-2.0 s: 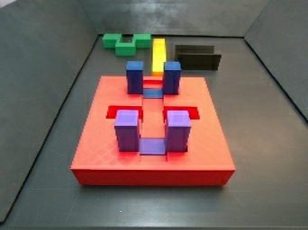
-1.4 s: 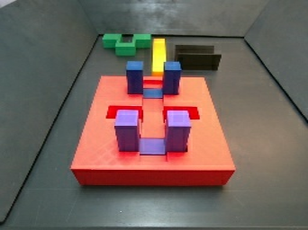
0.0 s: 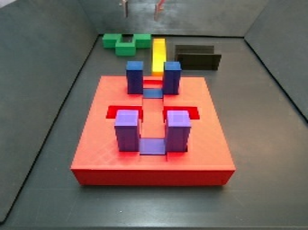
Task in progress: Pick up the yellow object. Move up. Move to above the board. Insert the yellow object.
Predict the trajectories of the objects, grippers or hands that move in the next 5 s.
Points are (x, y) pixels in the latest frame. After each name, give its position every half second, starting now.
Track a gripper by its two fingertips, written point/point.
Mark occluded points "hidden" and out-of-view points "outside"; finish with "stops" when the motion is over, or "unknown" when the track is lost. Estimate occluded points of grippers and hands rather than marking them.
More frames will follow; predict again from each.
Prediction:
gripper: (155, 18)/(127, 16) (158, 23)/(130, 21) (169, 28)/(139, 26) (174, 45)/(146, 44) (177, 50)/(148, 51) (175, 54)/(148, 54) (174, 57)/(147, 57) (167, 57)/(154, 57) stops

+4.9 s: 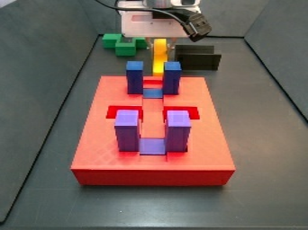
yellow bar: (160, 58) (165, 38) hidden hidden hidden hidden (171, 26) (167, 59) (160, 73) (157, 81) (155, 88)
gripper: (167, 57)/(154, 57) (170, 35)/(157, 35) outside outside outside outside outside (177, 49)/(151, 48) (172, 61)/(148, 59) (167, 67)/(144, 66) (164, 74)/(141, 72)

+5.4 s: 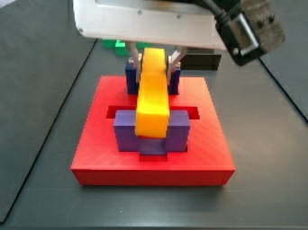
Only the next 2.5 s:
yellow bar: (153, 93) (155, 98) (157, 104) (157, 111) (157, 115) (157, 117)
purple U-shaped block: (152, 133) (154, 132) (157, 131) stops
gripper: (164, 80)/(141, 78) (163, 84)/(141, 83) (165, 91)/(143, 91) (164, 99)/(143, 99) (164, 101)/(143, 100) (164, 105)/(144, 104)

